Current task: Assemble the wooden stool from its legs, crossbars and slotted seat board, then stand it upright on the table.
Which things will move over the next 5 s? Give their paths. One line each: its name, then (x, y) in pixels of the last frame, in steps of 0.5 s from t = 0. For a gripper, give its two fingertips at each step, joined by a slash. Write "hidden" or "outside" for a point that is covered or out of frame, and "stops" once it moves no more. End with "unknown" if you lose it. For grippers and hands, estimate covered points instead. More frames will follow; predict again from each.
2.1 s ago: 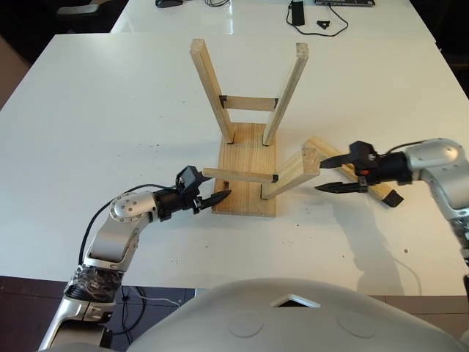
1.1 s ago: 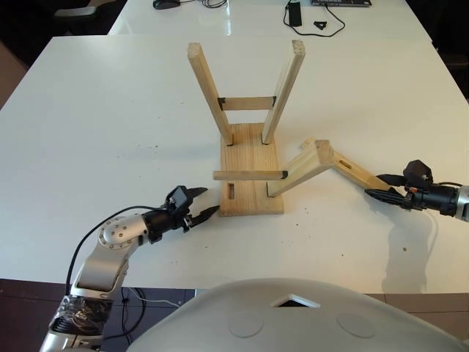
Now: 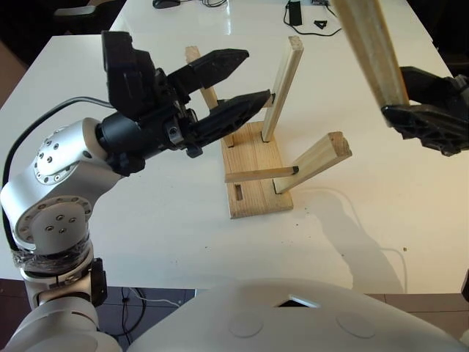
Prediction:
wooden stool: (260, 138) (260, 138) (260, 138) (260, 138) (260, 138) (260, 138) (260, 138) (260, 139) (260, 141) (261, 136) (264, 127)
wooden leg with black tip: (370, 45) (293, 51) (253, 59) (245, 55) (139, 42) (168, 98) (196, 154) (210, 178) (215, 180) (223, 173) (232, 159)
left gripper: (249, 53)/(271, 92) (282, 26)/(325, 69) (313, 38)/(328, 84) (304, 35)/(318, 79) (158, 0)/(177, 39) (186, 67)/(200, 100) (214, 134)/(223, 160) (228, 163)/(235, 187) (234, 168)/(239, 192) (241, 163)/(246, 186) (247, 151)/(253, 172)
right gripper: (388, 71)/(381, 109) (355, 106)/(353, 147) (339, 115)/(339, 155) (324, 97)/(338, 145) (362, 63)/(367, 96) (358, 71)/(360, 102) (353, 78)/(354, 108) (349, 78)/(346, 108) (344, 72)/(338, 103) (326, 54)/(313, 87) (288, 63)/(266, 97)

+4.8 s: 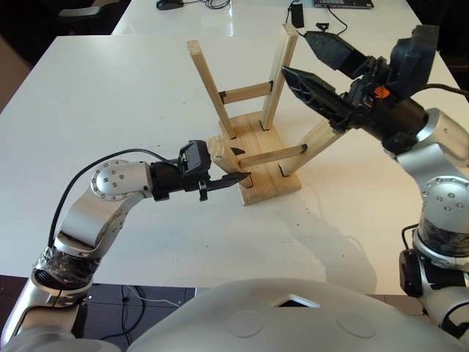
wooden leg with black tip: (230, 161) (234, 158) (237, 156) (240, 155) (241, 152) (241, 150) (256, 160) (269, 170) (270, 172) (269, 171) (317, 153)
left gripper: (245, 152)/(251, 173) (250, 149)/(256, 170) (252, 148)/(258, 168) (255, 147)/(261, 167) (256, 145)/(262, 165) (255, 143)/(262, 162) (266, 156)/(275, 177) (238, 179)/(246, 202) (171, 130)/(186, 142) (192, 111)/(207, 125) (197, 136)/(211, 153)
right gripper: (303, 34)/(281, 69) (264, 107)/(244, 138) (275, 87)/(255, 112) (331, 46)/(304, 62) (373, 53)/(341, 68) (338, 84)/(312, 100) (331, 93)/(307, 110) (357, 112)/(339, 133) (335, 168)/(329, 193) (321, 155)/(311, 177) (325, 127)/(314, 149)

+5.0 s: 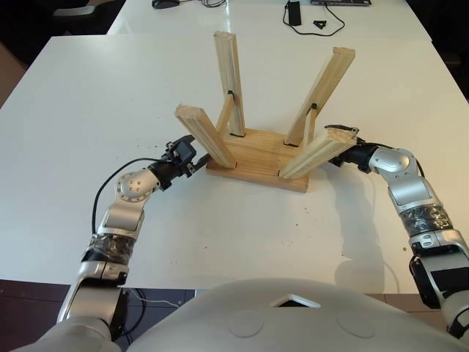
wooden stool: (267, 126) (270, 127) (272, 128) (275, 128) (280, 128) (277, 139) (270, 154) (270, 158) stops
wooden leg with black tip: (317, 153) (325, 149) (333, 145) (340, 136) (347, 121) (333, 121) (318, 129) stops
left gripper: (197, 136)/(211, 153) (198, 148)/(210, 163) (199, 160)/(210, 173) (199, 166)/(208, 178) (196, 162)/(205, 176) (191, 161)/(201, 175) (189, 177)/(197, 193) (193, 194)/(198, 212) (202, 199)/(207, 217) (216, 198)/(224, 216) (221, 205)/(227, 217)
right gripper: (325, 127)/(314, 149) (326, 142)/(316, 165) (327, 157)/(319, 180) (332, 166)/(325, 192) (340, 167)/(336, 198) (346, 163)/(341, 196) (348, 164)/(344, 197) (345, 175)/(343, 205) (338, 187)/(333, 216) (325, 188)/(320, 219) (313, 198)/(308, 213)

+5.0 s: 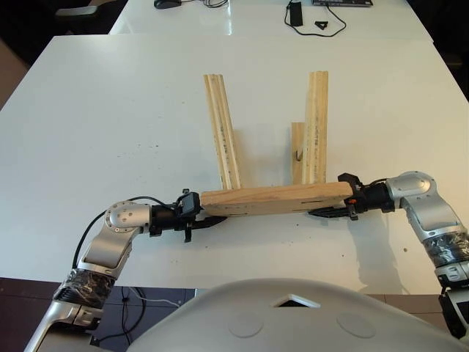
wooden stool: (272, 158) (277, 145) (281, 109) (289, 61) (285, 43) (271, 48) (261, 51) (263, 51) stops
wooden leg with black tip: (316, 131) (327, 110) (327, 48) hidden hidden hidden (293, 35) stops
left gripper: (221, 205)/(227, 217) (218, 206)/(225, 221) (212, 191)/(222, 207) (215, 147)/(227, 161) (212, 99)/(223, 106) (202, 58)/(208, 56) (192, 34)/(197, 25) (184, 74)/(199, 71) (175, 114)/(201, 117) (174, 129)/(203, 133) (177, 127)/(205, 130)
right gripper: (313, 198)/(308, 213) (330, 194)/(324, 211) (363, 147)/(352, 164) (388, 94)/(380, 94) (375, 62)/(371, 52) (341, 42)/(338, 32) (316, 34)/(312, 24) (328, 69)/(316, 65) (340, 105)/(320, 105) (344, 114)/(320, 117) (343, 107)/(320, 109)

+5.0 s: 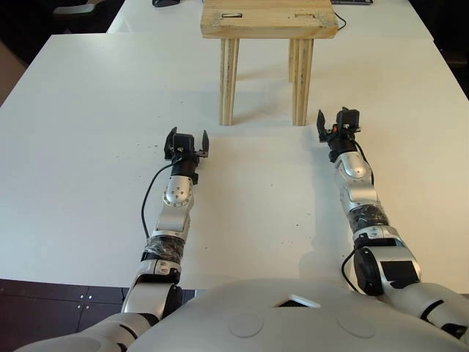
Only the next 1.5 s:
wooden stool: (267, 51) (260, 49) (253, 47) (249, 46)
wooden leg with black tip: (296, 37) (290, 36) (285, 34) (281, 34)
left gripper: (177, 127)/(205, 130) (179, 122)/(208, 126) (182, 117)/(211, 122) (183, 114)/(213, 120)
right gripper: (343, 107)/(320, 109) (333, 96)/(310, 99) (323, 86)/(300, 88) (317, 79)/(295, 82)

